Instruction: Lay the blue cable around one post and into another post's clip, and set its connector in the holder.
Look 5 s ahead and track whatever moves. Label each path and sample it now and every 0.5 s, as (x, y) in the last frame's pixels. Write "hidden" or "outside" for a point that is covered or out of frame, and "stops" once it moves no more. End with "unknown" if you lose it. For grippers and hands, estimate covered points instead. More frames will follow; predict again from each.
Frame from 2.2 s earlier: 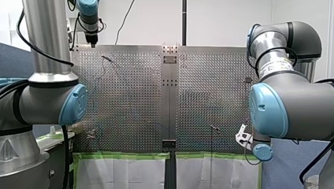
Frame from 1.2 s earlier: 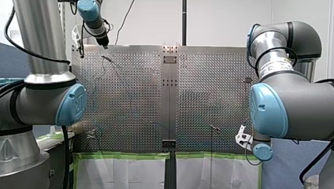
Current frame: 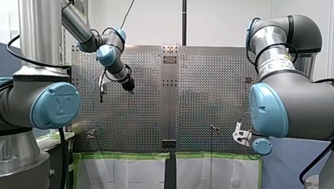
robot's left gripper: (133, 89) (147, 99) (164, 97) (182, 95) (188, 102) (186, 112) (191, 115) (189, 127) (188, 140) (186, 151) (186, 148)

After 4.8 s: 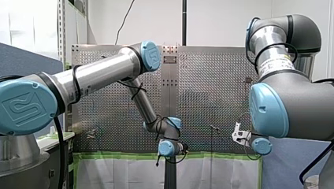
robot's left gripper: (186, 149) (187, 145) (185, 142) (184, 149) (185, 146) (183, 143) (183, 143) (185, 143) (184, 142) (184, 143) (181, 146)

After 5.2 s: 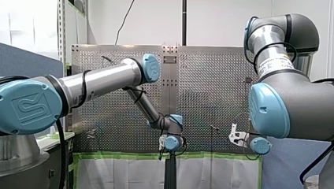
robot's left gripper: (183, 142) (184, 135) (184, 146) (186, 151) (185, 153) (185, 149) (183, 149) (182, 147) (182, 147) (184, 147) (185, 148)

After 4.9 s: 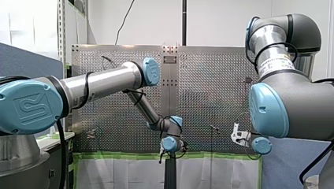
blue cable with connector: (137, 113) (137, 113) (138, 113) (139, 112) (140, 112) (143, 112) (146, 112) (148, 111) (151, 111) (152, 111) (153, 111)
robot's left gripper: (186, 147) (185, 148) (186, 148) (187, 148) (188, 144) (192, 143) (198, 139) (198, 137) (199, 134) stops
robot's right gripper: (248, 136) (249, 136) (249, 136) (249, 136) (253, 136) (261, 136) (267, 134) (268, 133) (267, 131) stops

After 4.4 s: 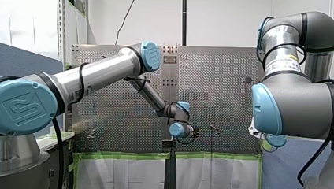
blue cable with connector: (151, 111) (153, 111) (155, 112) (156, 112) (158, 112) (159, 112) (161, 112) (162, 112) (164, 113) (165, 115) (166, 116)
robot's left gripper: (198, 132) (199, 134) (200, 135) (200, 126) (201, 128) (199, 130) (200, 131) (202, 127) (201, 127) (199, 130) (198, 133)
robot's right gripper: (267, 130) (266, 131) (265, 131) (265, 125) (263, 127) (261, 127) (263, 129) (265, 120) (266, 120) (265, 121) (265, 125)

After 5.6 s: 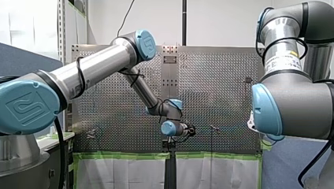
robot's left gripper: (195, 131) (194, 138) (194, 136) (194, 137) (193, 134) (191, 132) (190, 132) (189, 130) (186, 128) (182, 128) (182, 128)
robot's right gripper: (265, 124) (265, 123) (265, 122) (266, 120) (267, 119) (268, 119) (267, 122) (266, 123) (264, 122) (259, 123) (257, 120)

